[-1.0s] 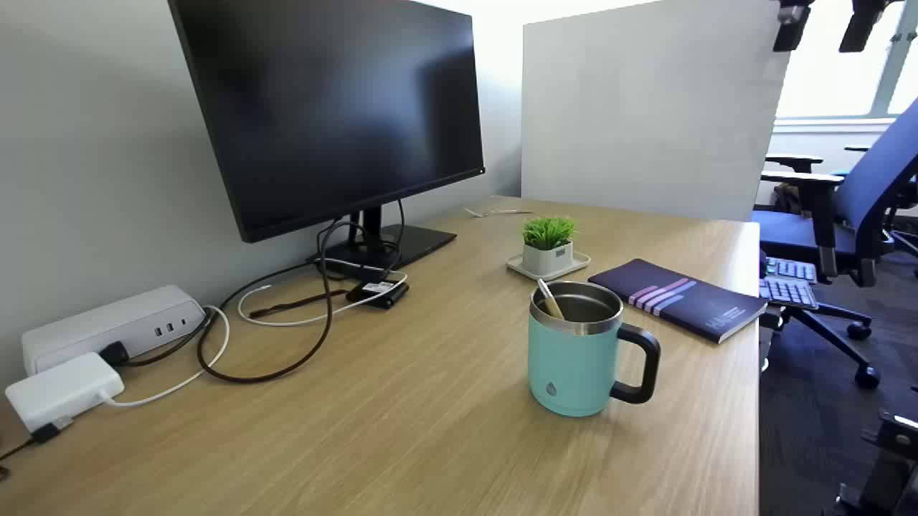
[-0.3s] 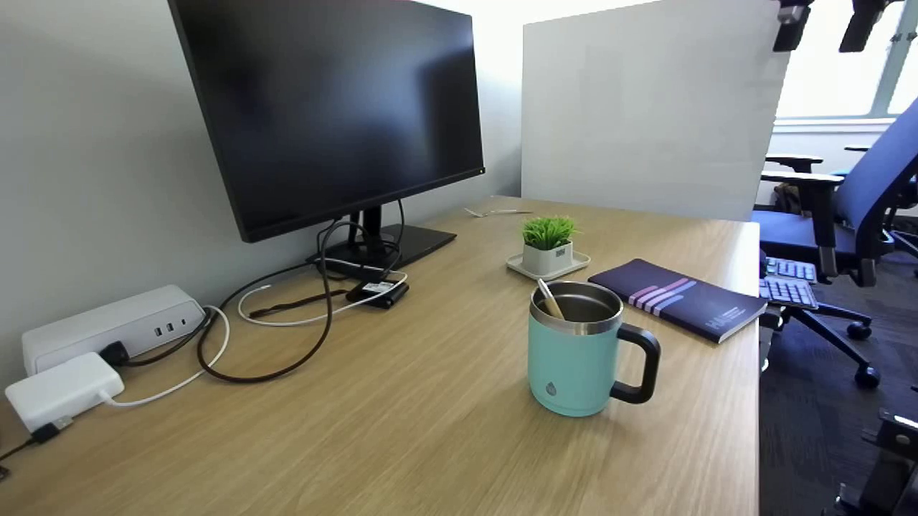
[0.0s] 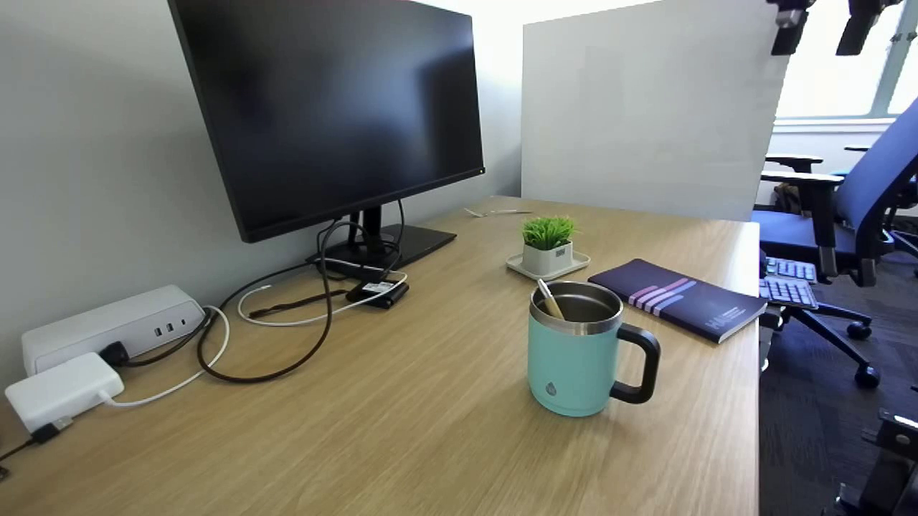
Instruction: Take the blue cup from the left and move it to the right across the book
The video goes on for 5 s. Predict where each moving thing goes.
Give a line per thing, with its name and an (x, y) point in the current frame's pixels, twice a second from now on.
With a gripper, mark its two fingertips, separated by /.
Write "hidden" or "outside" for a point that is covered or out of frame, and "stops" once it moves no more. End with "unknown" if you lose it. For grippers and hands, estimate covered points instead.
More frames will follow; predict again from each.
teal mug with black handle: (582, 350) (582, 350) (582, 350) (582, 350) (582, 350) (582, 350) (582, 350) (588, 349) (602, 328) (613, 252) (629, 182)
black robot gripper: (782, 53)/(848, 53) (722, 113)/(775, 107) (678, 178)/(724, 161) (639, 222)/(679, 199) (604, 265)/(638, 236) (593, 296)/(626, 262) (586, 309)/(617, 274) (595, 315)/(615, 290) (606, 289)/(612, 282) (619, 215)/(624, 211) (639, 148)/(643, 145)

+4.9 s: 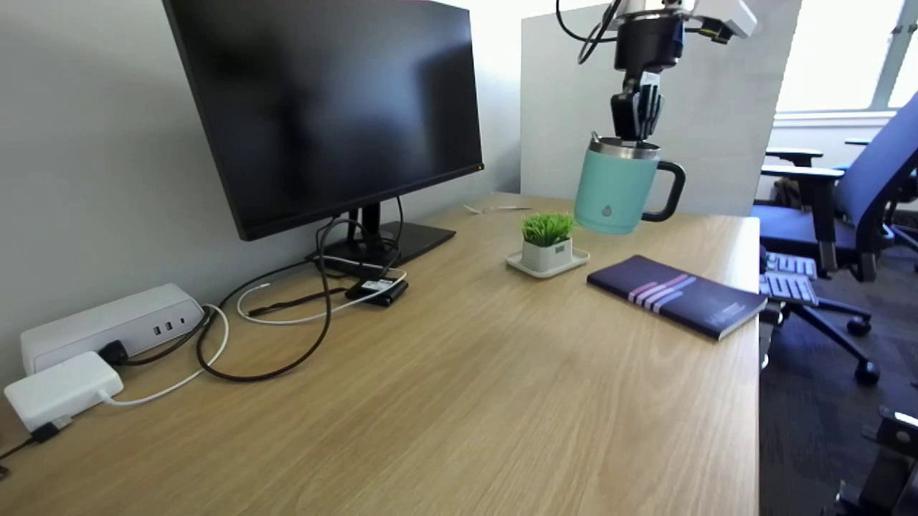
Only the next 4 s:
teal mug with black handle: (622, 186) (669, 156) (661, 166) (650, 178) (653, 189) (676, 209) (692, 226) (696, 232) (700, 238)
black robot gripper: (631, 152)/(635, 149) (683, 126)/(686, 124) (673, 138)/(677, 136) (662, 151)/(667, 150) (666, 163)/(671, 163) (691, 183)/(696, 183) (705, 200)/(715, 201) (702, 206)/(724, 208) (699, 212)/(733, 215)

